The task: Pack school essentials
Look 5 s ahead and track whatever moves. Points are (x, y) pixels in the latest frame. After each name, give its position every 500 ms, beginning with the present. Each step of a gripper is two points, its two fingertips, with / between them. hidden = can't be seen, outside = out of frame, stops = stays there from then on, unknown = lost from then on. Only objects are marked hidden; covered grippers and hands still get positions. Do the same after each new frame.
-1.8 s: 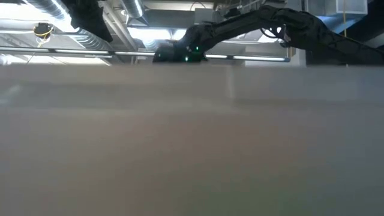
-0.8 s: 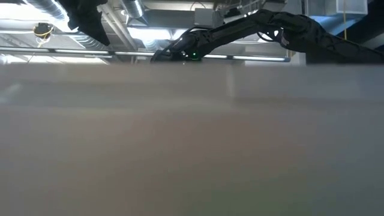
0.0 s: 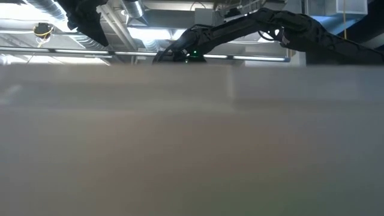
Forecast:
robot's right gripper: (177, 129)/(179, 128) (173, 120)/(173, 121) (172, 124)/(172, 124) (171, 122)/(172, 122) (173, 126)/(175, 125) (171, 126)/(173, 125) (181, 118)/(184, 118) (196, 122)/(202, 123) (201, 130)/(206, 132) (201, 129)/(207, 131) (204, 131)/(210, 133)

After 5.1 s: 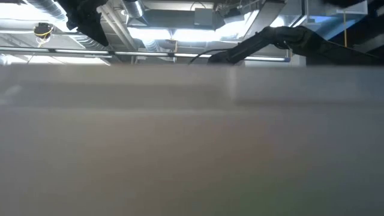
robot's right gripper: (206, 131)/(212, 134) (211, 130)/(217, 133) (217, 131)/(222, 134) (216, 129)/(221, 132) (209, 114)/(213, 117) (200, 113)/(201, 114) (167, 108)/(167, 108) (170, 123)/(171, 123) (172, 126)/(174, 126) (173, 124)/(176, 124) (182, 112)/(187, 113)

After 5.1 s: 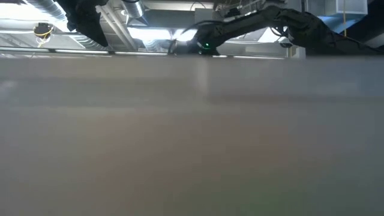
robot's right gripper: (190, 114)/(196, 115) (202, 128)/(208, 129) (202, 135)/(209, 136) (202, 135)/(208, 137) (196, 134)/(203, 137) (184, 125)/(191, 127) (170, 123)/(176, 125) (168, 128)/(175, 129) (168, 129)/(174, 130) (170, 134)/(175, 133) (173, 135)/(176, 135)

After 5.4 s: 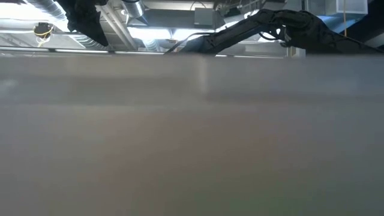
pencil with red eraser cap: hidden hidden hidden hidden hidden (205, 53) (209, 28) (211, 21) (214, 9) (211, 1) (211, 25)
robot's left gripper: (107, 45)/(107, 45) (107, 45)/(107, 45) (107, 46)/(107, 46) (107, 46)/(107, 46) (107, 45)/(107, 45) (105, 38)/(105, 38) (98, 19)/(98, 19) (89, 0)/(89, 0) outside outside outside
robot's right gripper: (173, 135)/(175, 135) (173, 134)/(174, 134) (174, 117)/(175, 117) (174, 101)/(175, 101) (173, 75)/(174, 76) (174, 50)/(174, 51) (167, 27)/(169, 30) (166, 20)/(168, 23) (165, 9)/(167, 13) (150, 6)/(153, 11) (109, 21)/(113, 28)

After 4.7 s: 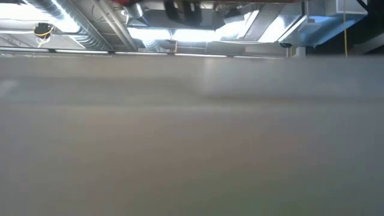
pencil with red eraser cap: (207, 1) (214, 41) hidden hidden hidden hidden hidden hidden hidden hidden hidden
robot's right gripper: outside (113, 34)/(118, 40) (106, 56)/(111, 62) (120, 85)/(124, 91) (86, 56)/(91, 64) (91, 81)/(96, 87) (96, 86)/(101, 92) (96, 87)/(101, 93) (93, 82)/(104, 97) (94, 50)/(104, 67) (130, 18)/(136, 31)

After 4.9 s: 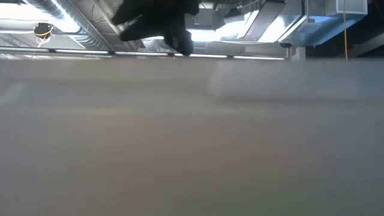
robot's left gripper: outside outside (39, 38)/(39, 38) (45, 55)/(45, 55) (44, 62)/(45, 60) (56, 67)/(60, 64) (48, 86)/(52, 85) (52, 90)/(57, 88) (52, 90)/(56, 88) (47, 95)/(51, 93) (40, 108)/(50, 105)
robot's right gripper: (117, 20)/(124, 34) (180, 32)/(184, 40) (186, 30)/(189, 38) (194, 25)/(194, 32) (192, 23)/(193, 31) (190, 22)/(191, 30) (189, 18)/(188, 26) (188, 16)/(186, 24) (186, 18)/(185, 25) stops

